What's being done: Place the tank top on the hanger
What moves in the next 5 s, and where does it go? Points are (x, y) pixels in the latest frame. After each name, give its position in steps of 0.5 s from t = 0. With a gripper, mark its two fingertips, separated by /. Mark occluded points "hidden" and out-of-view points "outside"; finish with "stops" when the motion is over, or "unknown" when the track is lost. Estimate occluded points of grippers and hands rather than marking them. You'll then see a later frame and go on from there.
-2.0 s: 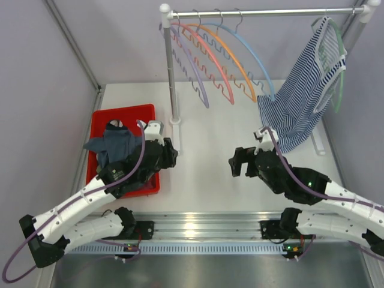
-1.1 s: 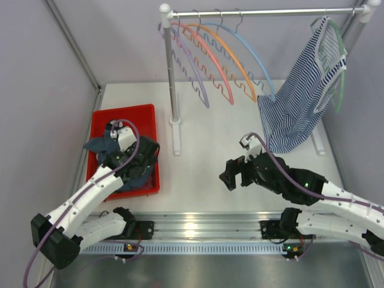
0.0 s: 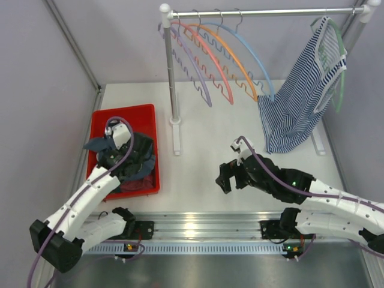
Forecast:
dark blue tank top: (122, 154) (145, 143) (170, 138) (190, 151) (205, 189) (204, 190) (204, 190) (204, 190) (209, 183) (220, 162) (220, 169)
robot's left gripper: (134, 159)/(134, 159) (154, 126)/(154, 126) (172, 104)/(172, 104) (192, 120)/(192, 120) (202, 213)/(208, 216) (204, 184)/(217, 190) (196, 161)/(210, 163) (207, 160)/(210, 161) (209, 148)/(209, 148) (207, 116)/(207, 116) (209, 101)/(209, 101)
robot's right gripper: (217, 180)/(236, 169) (219, 169)/(239, 158) (224, 159)/(246, 148) (229, 156)/(251, 147) (230, 172)/(252, 166) (232, 184)/(251, 182) (230, 178)/(246, 179) (233, 176)/(243, 178) (245, 164)/(246, 164) (267, 126)/(267, 126) (278, 102)/(279, 102)

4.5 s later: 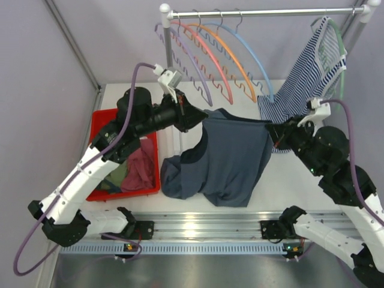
dark blue tank top: (220, 161) (220, 169) (219, 178) stops
light blue hanger: (242, 58) (242, 58) (242, 58) (242, 58) (242, 58) (242, 58) (242, 58) (242, 58) (244, 57) (248, 54) (254, 57)
robot's left gripper: (207, 114)/(207, 114) (209, 106)/(209, 106) (201, 194)/(201, 194) (195, 192)/(200, 192) (194, 183)/(201, 184) (192, 177)/(200, 179) (191, 175)/(199, 178) stops
robot's right gripper: (268, 124)/(268, 124) (277, 106)/(277, 106) (246, 193)/(247, 193) (246, 183)/(255, 183) (256, 134)/(269, 132) (258, 57)/(275, 53) (243, 54)/(257, 50) (239, 58)/(249, 54) (245, 56)/(247, 55) (249, 53)/(251, 52) (255, 56)/(257, 55)

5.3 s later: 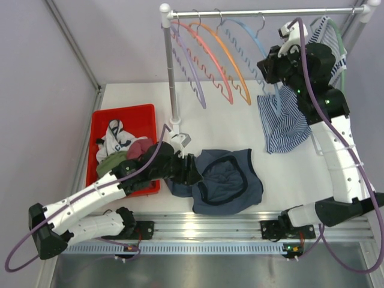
dark blue tank top: (220, 181) (220, 181) (220, 181) (220, 181) (218, 179) (210, 176) stops
light blue hanger: (256, 61) (261, 128) (261, 162) (261, 169) (260, 170) (246, 179) (239, 180) (230, 183) (216, 181) (212, 181) (210, 181)
robot's left gripper: (192, 175)/(202, 179) (196, 189)/(203, 191) (198, 178)/(208, 181) (196, 179)/(205, 183) (196, 178)/(196, 178) (182, 156)/(182, 156) (189, 157)/(189, 157) (191, 159)/(191, 159) (199, 166)/(199, 166) (190, 156)/(196, 159) (202, 166)/(210, 173)
robot's right gripper: (259, 63)/(261, 62) (274, 127)/(275, 127) (262, 169)/(264, 169) (265, 169)/(266, 168) (265, 164)/(267, 163) (248, 178)/(249, 177) (241, 177)/(242, 176) (234, 183)/(235, 182) (223, 183)/(224, 181) (219, 183)/(220, 182) (219, 183)/(220, 182)

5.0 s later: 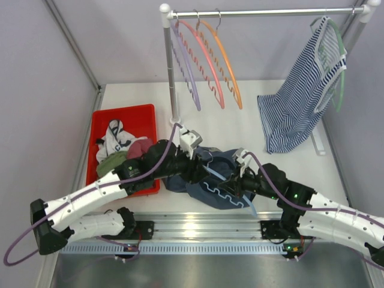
light blue hanger: (210, 181) (210, 181) (209, 181) (208, 183) (208, 183) (208, 183) (207, 171) (205, 162) (201, 157) stops
robot's left gripper: (202, 166)/(209, 173) (205, 158)/(214, 164) (210, 163)/(210, 163) (208, 166)/(208, 166) (209, 166)/(209, 166) (208, 166)/(208, 166) (205, 155)/(205, 155) (197, 142)/(197, 142) (195, 138)/(195, 138) stops
robot's right gripper: (219, 183)/(220, 182) (218, 183)/(219, 181) (220, 180)/(225, 176) (239, 168)/(245, 168) (238, 177)/(243, 177) (240, 180)/(240, 180) (248, 180)/(248, 180) (252, 178)/(253, 178) (254, 179)/(255, 179) (255, 179)/(255, 179) (252, 174)/(252, 174)

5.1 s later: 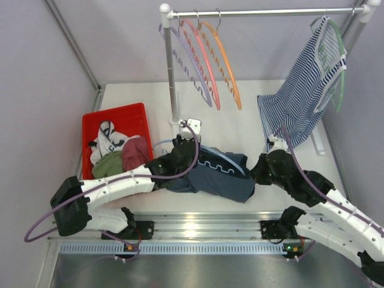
light blue hanger: (201, 155) (201, 152) (201, 153) (210, 145) (210, 144) (205, 150) (203, 154) (202, 155) (209, 157) (215, 161) (220, 164)
robot's left gripper: (196, 138)/(196, 138) (199, 135)/(199, 135) (197, 135)/(197, 135) (198, 129)/(198, 129) (198, 128)/(198, 128) (192, 134)/(192, 134) (192, 136)/(192, 136) (193, 137)/(193, 137) (206, 139)/(206, 139) (214, 142)/(214, 142) (220, 146)/(220, 146)
robot's right gripper: (250, 173)/(251, 173) (251, 178)/(251, 178) (250, 181)/(250, 181) (249, 183)/(249, 183) (250, 183)/(250, 183) (254, 177)/(255, 178) (257, 170)/(257, 170) (257, 165)/(258, 165) (251, 162)/(251, 162) (245, 153)/(245, 153) (236, 148)/(247, 148)

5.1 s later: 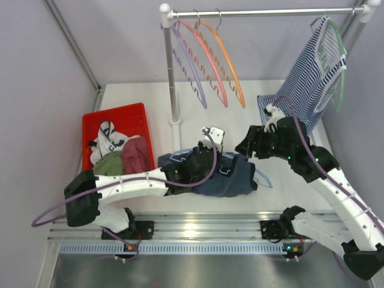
dark blue tank top: (212, 173) (213, 173) (214, 174) (217, 175) (222, 175) (225, 176) (227, 175) (229, 171) (246, 169) (281, 153) (269, 159)
light blue hanger: (220, 164) (227, 166) (231, 166) (239, 167) (249, 168) (255, 169) (259, 169) (269, 167) (287, 160) (316, 135) (290, 137)
robot's left gripper: (221, 147)/(221, 147) (224, 147)/(224, 147) (228, 146)/(228, 146) (227, 140)/(234, 145) (213, 142)/(224, 148) (218, 150)/(227, 157) (226, 150)/(226, 150) (230, 128)/(233, 130) (227, 125)/(233, 130) (215, 117)/(222, 122) (208, 121)/(214, 127)
robot's right gripper: (236, 148)/(250, 147) (240, 163)/(251, 155) (237, 170)/(242, 165) (244, 170)/(245, 169) (252, 172)/(254, 171) (257, 173)/(259, 172) (261, 174)/(263, 173) (270, 170)/(272, 169) (293, 168)/(296, 167) (322, 136)/(325, 135) (281, 129)/(284, 128)

